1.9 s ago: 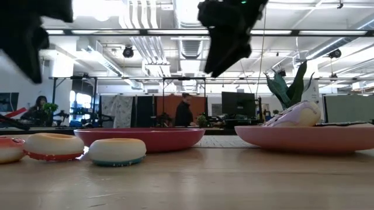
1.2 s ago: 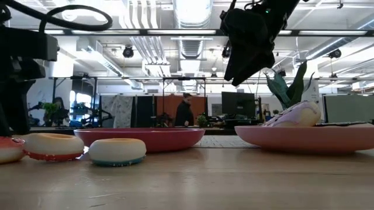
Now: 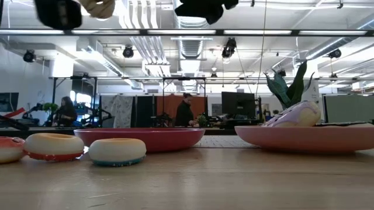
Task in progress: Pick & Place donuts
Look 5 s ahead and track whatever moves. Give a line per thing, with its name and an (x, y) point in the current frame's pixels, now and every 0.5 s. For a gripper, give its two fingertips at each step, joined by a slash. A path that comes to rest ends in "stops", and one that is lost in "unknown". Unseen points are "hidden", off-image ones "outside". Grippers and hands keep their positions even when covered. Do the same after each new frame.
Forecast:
white donut with chocolate drizzle: (97, 4) (135, 7) (160, 8) (163, 10) (162, 22) (171, 39) (182, 94) (163, 129) (165, 137) stops
robot's left gripper: outside (148, 6)/(148, 6) (165, 1)/(165, 1) (166, 0)/(166, 0) (164, 10)/(164, 10) (164, 32)/(166, 18) (149, 24)/(153, 10) (131, 14)/outside (109, 17)/outside (19, 72)/(3, 56) outside
robot's right gripper: (180, 3)/(176, 13) (168, 1)/(165, 11) (168, 4)/(165, 13) (166, 18)/(164, 23) (167, 19)/(166, 24) (177, 36)/(177, 36) (187, 95)/(187, 95) (172, 130)/(175, 133) (174, 107)/(182, 111) (204, 79)/(208, 84) (218, 89)/(221, 93)

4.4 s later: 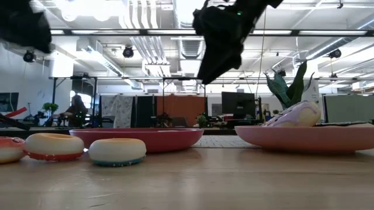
pink frosted donut: (2, 150) (2, 150) (2, 150) (11, 147) (57, 130) (103, 114) (135, 114) (141, 132) (140, 136) stops
red frosted donut: (54, 147) (54, 147) (54, 147) (54, 147) (58, 148) (61, 148) (63, 149) (63, 149) (63, 149) (63, 149) (65, 148)
robot's left gripper: (47, 46)/(39, 27) outside outside outside outside (59, 94)/(59, 94) (144, 114)/(145, 114) (137, 110)/(143, 104) (84, 57)/(76, 42) (61, 123)/(40, 125) (68, 154)/(57, 163)
robot's right gripper: (198, 80)/(202, 84) (217, 87)/(220, 92) (215, 87)/(218, 92) (208, 79)/(212, 85) (209, 79)/(213, 86) (208, 78)/(212, 85) (209, 62)/(213, 70) (218, 60)/(222, 67) (224, 67)/(228, 74) (226, 70)/(229, 77) (226, 70)/(229, 77)

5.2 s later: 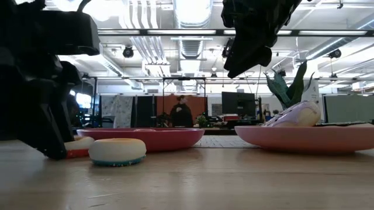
red frosted donut: (68, 147) (42, 116) (117, 57) (158, 28) (165, 21) (161, 48) (138, 89) hidden hidden hidden hidden
robot's left gripper: (68, 156)/(62, 162) (41, 103)/(41, 103) (144, 4)/(144, 4) (157, 9)/(157, 9) (164, 7)/(164, 7) (156, 37)/(156, 36) (122, 49)/(126, 40) (101, 57)/(104, 50) (98, 60)/(100, 54) (99, 60)/(102, 54) (107, 53)/(107, 43)
robot's right gripper: (226, 70)/(229, 77) (227, 72)/(230, 78) (206, 31)/(203, 42) (183, 6)/(177, 23) (174, 17)/(170, 31) (165, 45)/(165, 46) (150, 87)/(151, 87) (118, 112)/(122, 116) (127, 113)/(136, 118) (150, 70)/(157, 74) (204, 64)/(208, 68)

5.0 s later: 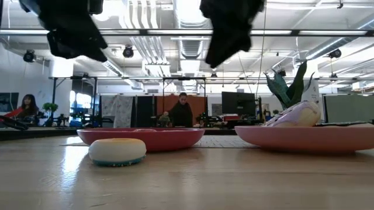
teal frosted donut: (117, 152) (117, 152) hidden hidden hidden hidden (179, 1) (181, 1) (166, 45) (125, 98) (114, 124)
robot's left gripper: (107, 53)/(107, 43) (123, 85)/(117, 82) (129, 133)/(120, 138) (119, 163)/(117, 165) outside outside outside outside (150, 23)/(154, 10) outside (95, 12)/(97, 2)
robot's right gripper: (204, 64)/(208, 68) (242, 72)/(245, 75) (252, 77)/(254, 80) (252, 77)/(254, 80) (235, 44)/(232, 52) outside/(193, 3) outside/(181, 0) (188, 0)/(186, 3) (189, 40)/(189, 40) (129, 86)/(130, 87) (115, 126)/(116, 127)

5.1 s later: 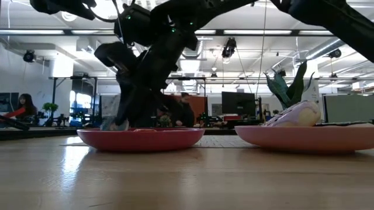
teal frosted donut: (115, 128) (121, 135) stops
robot's left gripper: (94, 12)/(96, 3) (92, 12)/(94, 3) (91, 13)/(93, 3) (96, 8)/outside outside (84, 12)/outside (81, 51)/(77, 39) (91, 56)/(90, 46) (92, 67)/(95, 59) (96, 65)/(98, 58) (97, 58)/(93, 53)
robot's right gripper: (117, 124)/(120, 126) (131, 110)/(141, 113) (179, 66)/(182, 70) (260, 28)/(262, 34) (279, 1)/(275, 9) (305, 22)/(300, 30) (310, 34)/(306, 40) (304, 42)/(300, 48) (301, 47)/(298, 52) stops

